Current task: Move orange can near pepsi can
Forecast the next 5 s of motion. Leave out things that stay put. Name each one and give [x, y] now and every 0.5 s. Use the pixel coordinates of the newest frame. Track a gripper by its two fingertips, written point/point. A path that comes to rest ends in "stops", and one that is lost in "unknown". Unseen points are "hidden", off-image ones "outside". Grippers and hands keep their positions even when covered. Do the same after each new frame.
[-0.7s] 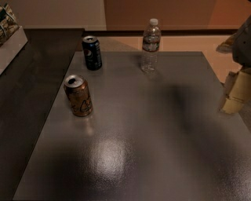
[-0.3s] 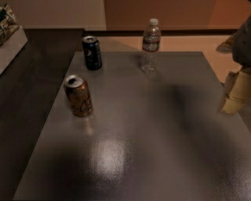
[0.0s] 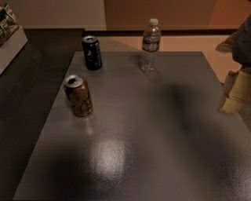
robot gripper: [223, 115]/[216, 49] [203, 117]/[198, 53] [184, 120]/[179, 56] [164, 121]/[161, 60] [143, 121]/[144, 64] [122, 120]/[126, 68] [105, 121]/[111, 71] [91, 122]/[99, 73] [81, 121]/[91, 73] [73, 117]/[84, 73] [70, 105]/[80, 75]

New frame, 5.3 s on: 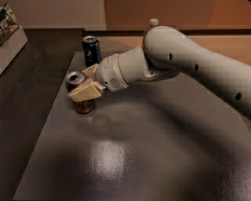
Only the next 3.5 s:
orange can: [80, 92] [88, 78] [96, 64] [101, 57] [104, 60] [107, 64] stops
robot gripper: [69, 96]/[78, 75] [77, 79]/[87, 61] [85, 65]/[95, 48] [90, 57]/[101, 41] [94, 59]/[104, 44] [97, 62]/[107, 48] [95, 69]/[111, 47] [92, 75]/[114, 44]

